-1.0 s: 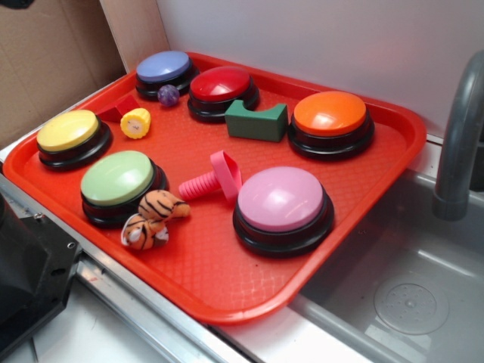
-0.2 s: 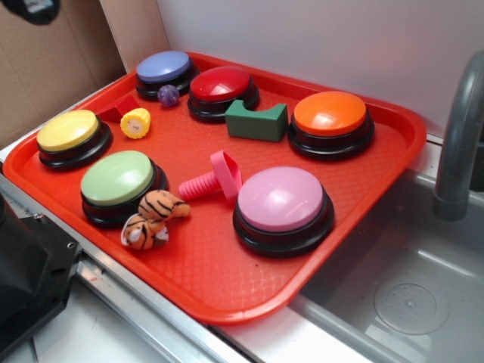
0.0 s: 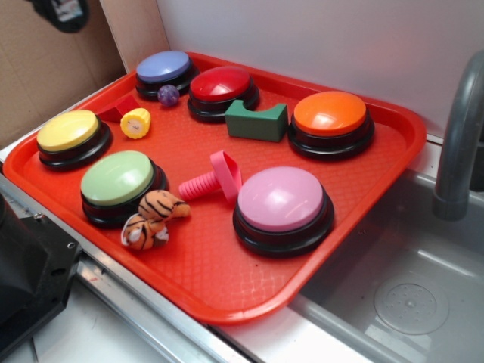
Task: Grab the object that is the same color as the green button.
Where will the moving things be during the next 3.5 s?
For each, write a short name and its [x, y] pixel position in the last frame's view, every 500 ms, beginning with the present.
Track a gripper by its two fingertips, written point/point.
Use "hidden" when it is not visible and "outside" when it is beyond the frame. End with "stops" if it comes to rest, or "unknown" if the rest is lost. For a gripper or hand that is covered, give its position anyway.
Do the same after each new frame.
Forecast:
green arch block: [256, 123] [256, 123] [256, 123] [256, 123] [255, 123] [253, 124] [210, 97] [157, 64]
robot's right gripper: [41, 3]/[74, 27] [130, 19]/[147, 53] [205, 56]/[206, 91] [255, 96]/[249, 127] [272, 111]/[261, 143] [268, 122]/[262, 140] [247, 111]/[244, 126] [173, 73]/[182, 83]

